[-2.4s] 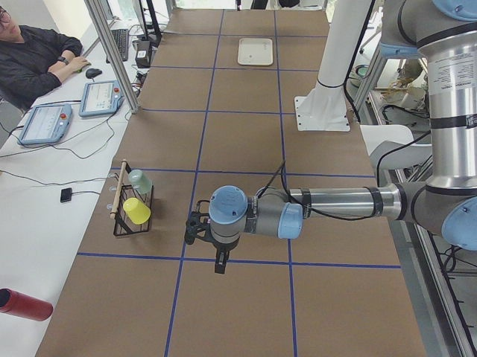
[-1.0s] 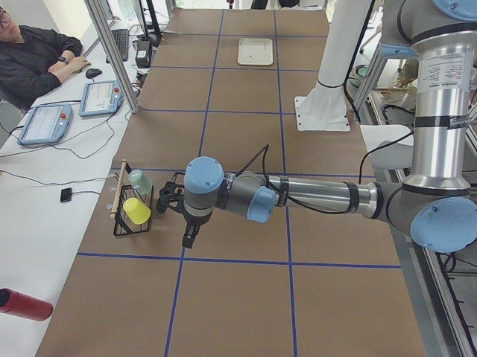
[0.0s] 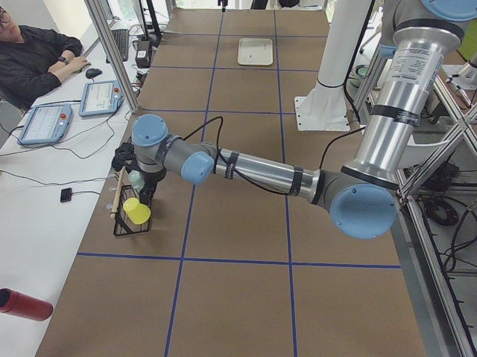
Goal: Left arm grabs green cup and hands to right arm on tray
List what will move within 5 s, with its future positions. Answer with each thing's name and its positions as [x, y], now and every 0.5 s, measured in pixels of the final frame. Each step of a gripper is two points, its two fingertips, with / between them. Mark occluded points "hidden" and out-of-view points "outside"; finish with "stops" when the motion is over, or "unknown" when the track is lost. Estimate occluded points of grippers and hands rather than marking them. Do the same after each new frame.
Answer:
robot's left gripper: [149, 201]/[160, 179] [139, 184]/[145, 163] [135, 177]/[142, 160] [131, 181]/[138, 164] [132, 183]/[139, 166] [133, 183]/[140, 166] [134, 183]/[141, 166] [134, 185]/[142, 168] stops

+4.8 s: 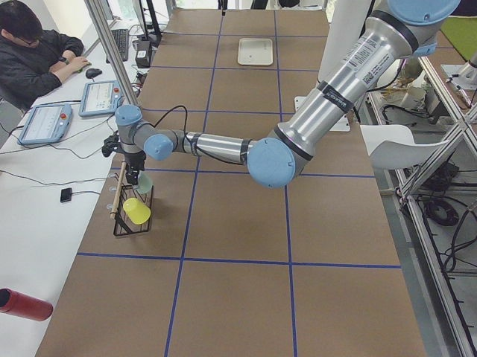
pale green cup: [140, 181] [140, 181] [141, 181] [141, 181] [140, 180] [139, 175] [137, 171] [138, 162] [143, 150] [150, 138] [163, 119]
robot's left gripper: [136, 185]/[142, 171] [136, 185]/[142, 171] [136, 184]/[142, 171] [136, 184]/[141, 172] [135, 183]/[141, 171] [133, 178]/[139, 167] [132, 174]/[138, 161] [132, 166]/[137, 152] [140, 153]/[144, 139] [147, 141]/[149, 127] [161, 128]/[159, 113]
robot's right gripper: [224, 17]/[220, 11] [224, 17]/[220, 11] [224, 17]/[220, 11] [224, 17]/[220, 11] [224, 17]/[220, 11] [224, 17]/[220, 11] [224, 17]/[220, 11] [224, 17]/[220, 11] [223, 16]/[219, 11] [217, 17]/[215, 12] [211, 15]/[211, 11]

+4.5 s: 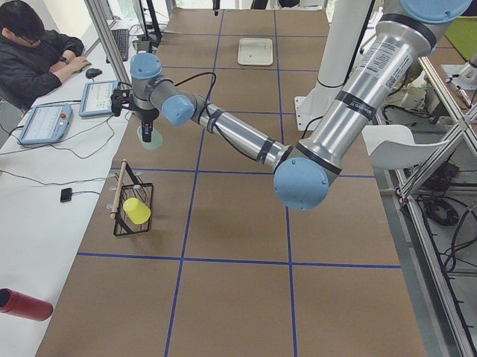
pale green cup: [150, 138] [163, 119] [177, 100] hidden hidden hidden hidden hidden hidden hidden [242, 46]
robot's left gripper: [148, 141]/[149, 126] [161, 127]/[159, 113] [179, 107]/[174, 92] [194, 89]/[187, 75] [213, 75]/[205, 61] [228, 66]/[220, 54] [235, 59]/[226, 46] [238, 51]/[230, 38] [241, 52]/[232, 39] [241, 53]/[233, 40] [243, 55]/[235, 42]
robot's right gripper: [216, 17]/[215, 12] [210, 15]/[211, 11] [208, 19]/[210, 19] [209, 17]/[211, 21] [213, 12]/[215, 20] [221, 14]/[222, 27] [235, 22]/[235, 39] [249, 25]/[248, 45] [251, 25]/[251, 45] [248, 26]/[249, 46] [246, 26]/[246, 46]

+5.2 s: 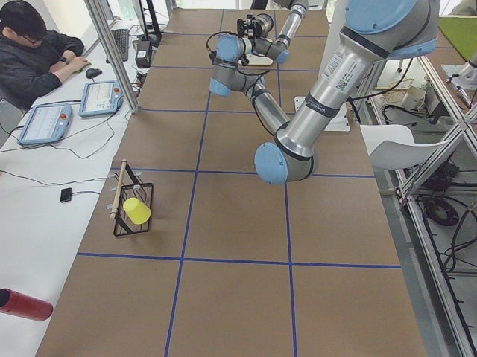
robot's right gripper: [245, 25]/[246, 46] [244, 25]/[244, 46] [242, 24]/[242, 45] [241, 25]/[241, 46] [241, 29]/[242, 45] [241, 31]/[242, 45] [242, 33]/[242, 44] [242, 36]/[243, 43] [243, 38]/[243, 40] [244, 39]/[244, 40] [239, 41]/[239, 42]

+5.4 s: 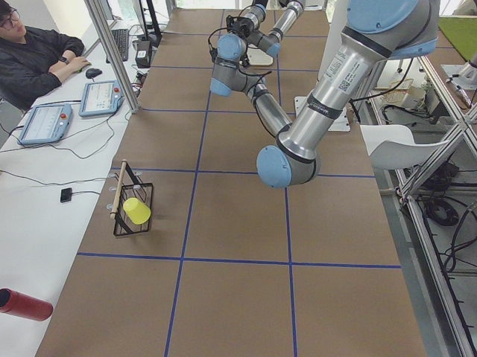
pale green cup: hidden [216, 39] [215, 36] [214, 32] [213, 28] [227, 30] [239, 33] [242, 38] [245, 44] [247, 47] [247, 49]
robot's left gripper: [246, 60]/[237, 40] [229, 71]/[225, 49] [202, 89]/[203, 66] [170, 130]/[181, 110] [174, 196]/[188, 178] [196, 251]/[208, 228] [211, 276]/[220, 251] [213, 274]/[222, 248] stops
robot's right gripper: [229, 45]/[229, 46] [213, 41]/[213, 42] [205, 37]/[205, 37] [202, 29]/[202, 29] [212, 30]/[212, 30] [227, 34]/[227, 34] [241, 38]/[241, 38] [246, 44]/[245, 44] [247, 48]/[247, 48] [248, 50]/[247, 47] [247, 48]/[245, 40]

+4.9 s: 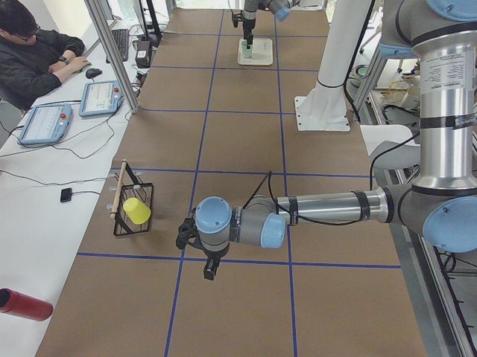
robot's left gripper: [213, 272]/[221, 246] [213, 272]/[221, 246] [213, 270]/[221, 243] [222, 257]/[229, 230] [225, 263]/[233, 236] [232, 263]/[239, 236] [236, 266]/[242, 238] [241, 269]/[246, 241] stops
robot's right gripper: [248, 49]/[245, 41] [241, 38]/[238, 30] [230, 21]/[227, 14] [228, 11]/[226, 4] [238, 9]/[237, 2] stops

